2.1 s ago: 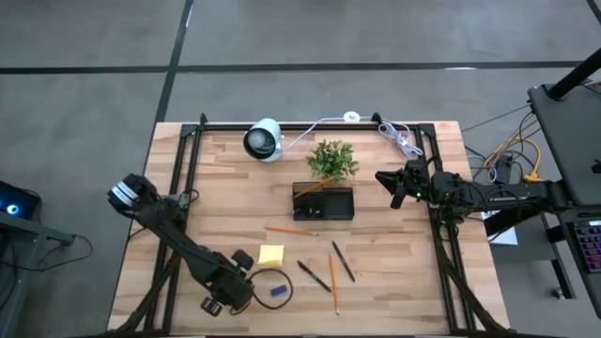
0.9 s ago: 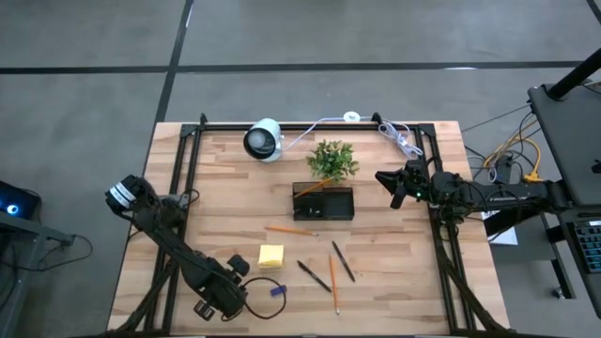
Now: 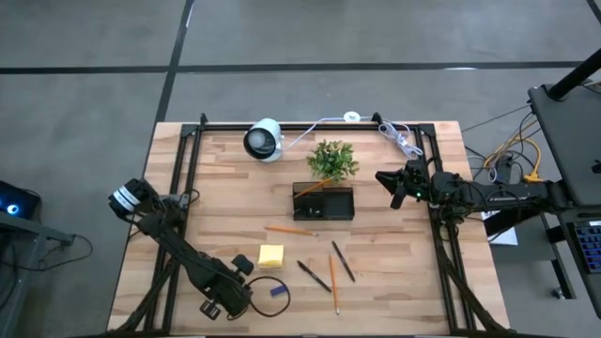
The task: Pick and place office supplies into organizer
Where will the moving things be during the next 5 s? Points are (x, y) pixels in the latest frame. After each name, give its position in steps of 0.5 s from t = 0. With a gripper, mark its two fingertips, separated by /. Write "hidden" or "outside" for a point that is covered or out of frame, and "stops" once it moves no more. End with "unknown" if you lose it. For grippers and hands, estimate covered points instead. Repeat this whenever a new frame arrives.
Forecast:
yellow-handled scissors: hidden hidden hidden hidden hidden (257, 266) (267, 247) (284, 226) (293, 209) (303, 192) (310, 180)
robot's left gripper: (236, 296)/(232, 302) (234, 300)/(232, 302) (232, 299)/(232, 300) (235, 296)/(235, 296) (245, 286)/(245, 286) (257, 264)/(257, 265) (275, 241)/(275, 242) (291, 220)/(291, 220) (301, 192)/(301, 192) (309, 179)/(309, 179) (313, 167)/(313, 168)

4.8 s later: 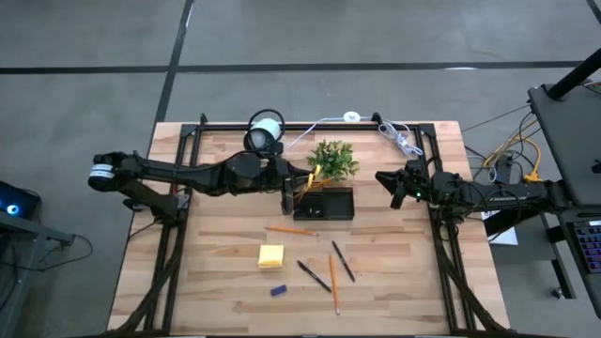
yellow-handled scissors: (308, 183) (312, 176) (319, 176) (319, 176) (318, 177) (319, 179) (319, 182) stops
robot's left gripper: (313, 172)/(313, 172) (315, 163)/(315, 164) (323, 163)/(323, 164) (324, 161)/(324, 162) (322, 165)/(322, 166) (323, 169)/(323, 170) (323, 172)/(324, 173) (321, 176)/(321, 176) (319, 178)/(319, 179) stops

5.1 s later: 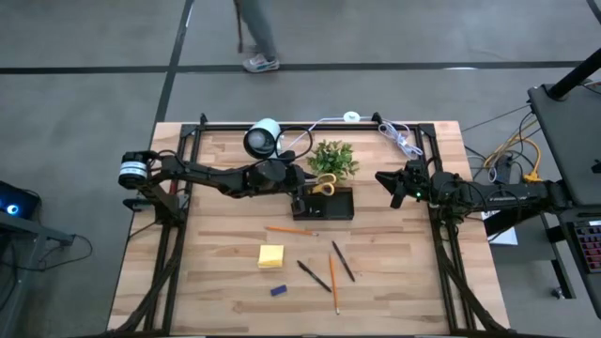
robot's left gripper: (318, 176)/(319, 181) (319, 175)/(320, 180) (319, 179)/(320, 185) (318, 203)/(318, 209) (299, 221)/(299, 227) (289, 227)/(288, 232) (286, 228)/(286, 233) (290, 227)/(289, 232) (292, 228)/(291, 233) (288, 229)/(287, 233) (286, 232)/(286, 233)

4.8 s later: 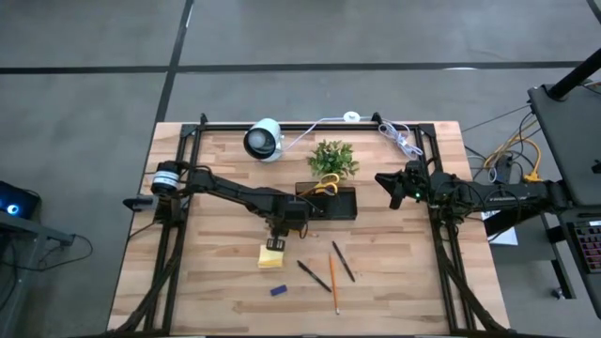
robot's left gripper: (286, 232)/(286, 233) (286, 232)/(286, 232) (287, 231)/(287, 231) (288, 231)/(288, 231) (296, 231)/(293, 239) (302, 231)/(298, 240) (299, 232)/(295, 241) (296, 233)/(293, 242) (291, 233)/(288, 241) stops

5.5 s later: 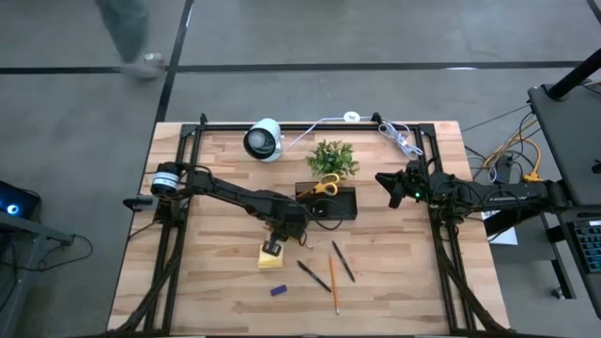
robot's left gripper: (290, 236)/(290, 236) (290, 236)/(290, 236) (292, 236)/(292, 236) (299, 236)/(299, 236) (301, 233)/(301, 233) (312, 202)/(312, 202) (267, 163)/(267, 163) (238, 162)/(238, 162) (224, 160)/(224, 160) (219, 161)/(219, 161) (219, 161)/(219, 161)
robot's right gripper: (375, 176)/(375, 174) (375, 176)/(375, 174) (375, 176)/(375, 174) (375, 176)/(375, 174) (375, 176)/(375, 174) (374, 176)/(375, 175) (373, 179)/(374, 177) (373, 180)/(373, 178) (363, 175)/(365, 170) (330, 197)/(335, 192) (299, 223)/(306, 216)

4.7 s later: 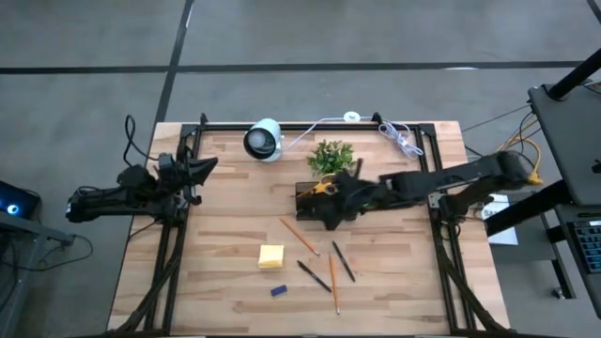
robot's right gripper: (313, 207)/(319, 202) (295, 234)/(302, 227) (299, 253)/(305, 246) (305, 251)/(312, 245) (311, 253)/(317, 247) (298, 250)/(304, 245) (298, 234)/(303, 228) (295, 245)/(300, 238) (299, 240)/(305, 235) (301, 247)/(306, 241) (302, 247)/(306, 242)

